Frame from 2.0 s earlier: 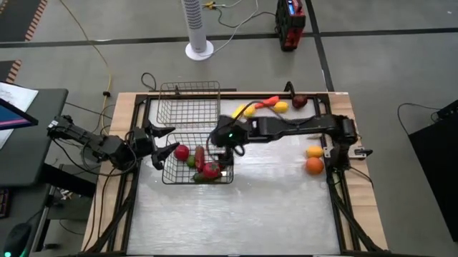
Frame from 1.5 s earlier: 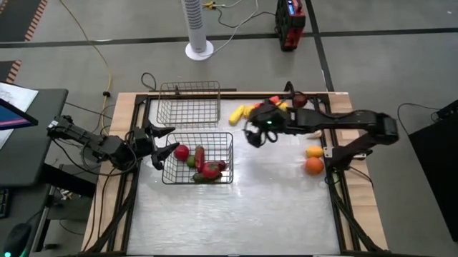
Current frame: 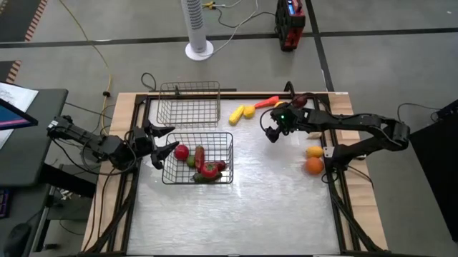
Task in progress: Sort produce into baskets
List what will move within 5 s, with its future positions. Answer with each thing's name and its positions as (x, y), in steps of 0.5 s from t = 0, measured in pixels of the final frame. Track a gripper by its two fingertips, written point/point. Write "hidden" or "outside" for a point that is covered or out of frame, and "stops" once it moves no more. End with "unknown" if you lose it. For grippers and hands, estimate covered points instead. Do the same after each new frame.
yellow corn cob: (236, 114) (236, 114) (236, 114) (236, 114) (236, 114) (236, 114) (236, 114) (236, 114) (237, 116) (233, 123) (223, 138)
yellow lemon: (249, 111) (249, 111) (249, 111) (249, 111) (249, 111) (249, 111) (249, 111) hidden (259, 115) stops
robot's right gripper: (265, 129)/(276, 118) (262, 137)/(273, 125) (261, 137)/(271, 124) (261, 137)/(271, 124) (253, 132)/(261, 119) (247, 119)/(255, 106) (237, 125)/(237, 110) (238, 125)/(236, 112) (238, 123)/(238, 115) (242, 121)/(242, 113) (237, 124)/(238, 114)

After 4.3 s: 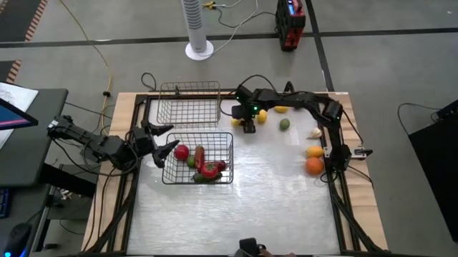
yellow corn cob: (238, 116) (227, 132) (216, 147) (213, 154) stops
yellow lemon: (261, 116) (261, 115) (261, 114) (260, 114) (260, 114) (260, 114) (260, 114) (260, 116) (258, 117) (249, 124) (239, 130)
robot's left gripper: (174, 127)/(179, 140) (173, 126)/(179, 139) (173, 126)/(178, 139) (173, 126)/(178, 138) (173, 125)/(178, 138) (171, 122)/(177, 135) (168, 119)/(176, 132) stops
robot's right gripper: (240, 125)/(240, 117) (241, 117)/(242, 108) (219, 146)/(218, 135) (211, 157)/(210, 143) (231, 127)/(234, 113) (264, 120)/(271, 108) (260, 120)/(266, 105) (259, 123)/(263, 110) (256, 124)/(259, 113) (239, 132)/(241, 118) (231, 142)/(232, 127)

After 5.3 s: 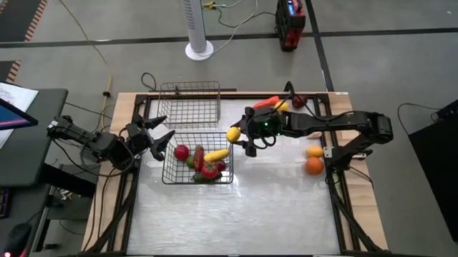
yellow corn cob: (216, 155) (216, 155) (215, 156) (216, 156) (216, 155) (216, 155) (216, 155) (216, 155) (216, 154) (225, 161) (227, 163)
yellow lemon: (233, 134) (213, 153) (192, 167) (180, 174) (179, 173) (179, 173) (179, 173) (178, 173) (177, 172) (184, 163) (186, 162)
black wire basket: (198, 158) (198, 158) (198, 158) (198, 158) (198, 158) (198, 158) (198, 158) (198, 157) (197, 156) (205, 159) (208, 160)
reddish-brown sweet potato: (199, 158) (199, 158) (199, 158) (199, 158) (199, 158) (199, 158) (199, 158) hidden hidden (209, 159) (209, 145)
red bell pepper: (210, 170) (210, 171) (211, 171) (213, 171) (213, 171) (213, 171) (213, 171) (213, 172) (213, 173) (216, 179) (221, 183)
purple eggplant: (215, 166) hidden hidden (215, 166) (215, 166) (215, 166) (215, 166) (215, 165) (216, 164) (221, 170) (220, 173)
robot's left gripper: (167, 117)/(175, 130) (166, 117)/(174, 129) (170, 120)/(177, 134) (176, 127)/(180, 140) (175, 128)/(181, 142) (196, 138)/(203, 152) (197, 151)/(206, 160) (194, 159)/(206, 165) (196, 158)/(203, 162) (206, 157)/(209, 160) (204, 141)/(207, 145)
robot's right gripper: (230, 143)/(231, 128) (210, 165)/(209, 150) (203, 167)/(199, 148) (215, 165)/(209, 148) (208, 159)/(199, 143) (228, 137)/(226, 120) (248, 127)/(250, 110) stops

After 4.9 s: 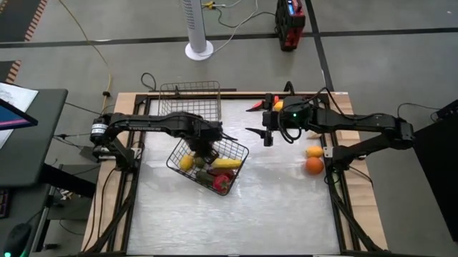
yellow corn cob: (227, 163) (228, 163) (228, 163) (228, 163) (228, 163) (228, 163) (228, 163) (228, 163) (228, 163) (229, 162) (225, 154)
reddish-brown sweet potato: (210, 152) (203, 119) (191, 107) (188, 109) (188, 115) (186, 117) stops
robot's left gripper: (203, 148)/(206, 151) (193, 107)/(196, 111) (184, 95)/(190, 102) (182, 97)/(191, 105) (195, 109)/(202, 118) (211, 147)/(214, 159) (224, 155)/(222, 168) (222, 154)/(221, 165) (221, 153)/(220, 164) (222, 157)/(221, 162) (216, 151)/(216, 156)
robot's right gripper: (246, 129)/(247, 111) (246, 128)/(247, 110) (246, 130)/(247, 112) (247, 130)/(248, 112) (250, 126)/(252, 109) (257, 116)/(260, 100) (256, 123)/(258, 106) stops

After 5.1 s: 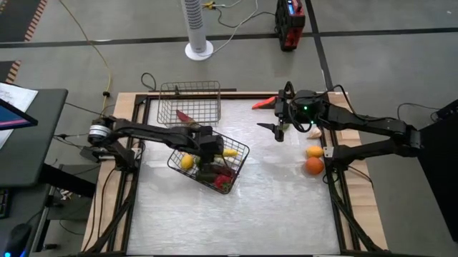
yellow corn cob: (224, 153) (206, 108) hidden hidden hidden (180, 108) stops
purple eggplant: (222, 171) (222, 171) (222, 171) (222, 171) (222, 171) (222, 171) (222, 171) (222, 171) (222, 170) (222, 167) (217, 162)
robot's left gripper: (214, 149)/(214, 155) (196, 110)/(198, 115) (173, 92)/(180, 101) (198, 126)/(202, 137) (207, 169)/(207, 179) (209, 168)/(208, 177) (223, 160)/(220, 171) (222, 162)/(219, 173) (219, 163)/(217, 172) (217, 163)/(217, 166) (208, 157)/(208, 160)

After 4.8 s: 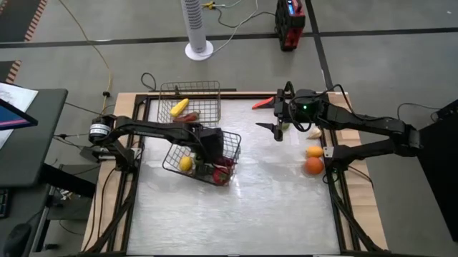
green cucumber: (207, 171) (197, 171) stops
purple eggplant: (221, 162) (208, 161) (203, 134) (199, 111) (193, 111) (188, 111) stops
robot's left gripper: (215, 157)/(214, 160) (200, 154)/(199, 157) (197, 143)/(197, 146) (188, 103)/(189, 107) (177, 96)/(183, 106) (205, 149)/(204, 160) (213, 149)/(212, 159) (207, 163)/(206, 171) (197, 168)/(198, 175) (201, 159)/(196, 166) (206, 165)/(198, 170)
robot's right gripper: (256, 124)/(257, 107) (255, 125)/(257, 109) (255, 125)/(257, 109) (255, 125)/(257, 108) (255, 125)/(257, 108) (256, 124)/(257, 107) (247, 137)/(246, 121) (242, 141)/(241, 124) (242, 132)/(242, 115) (242, 133)/(242, 116) (243, 136)/(243, 120)

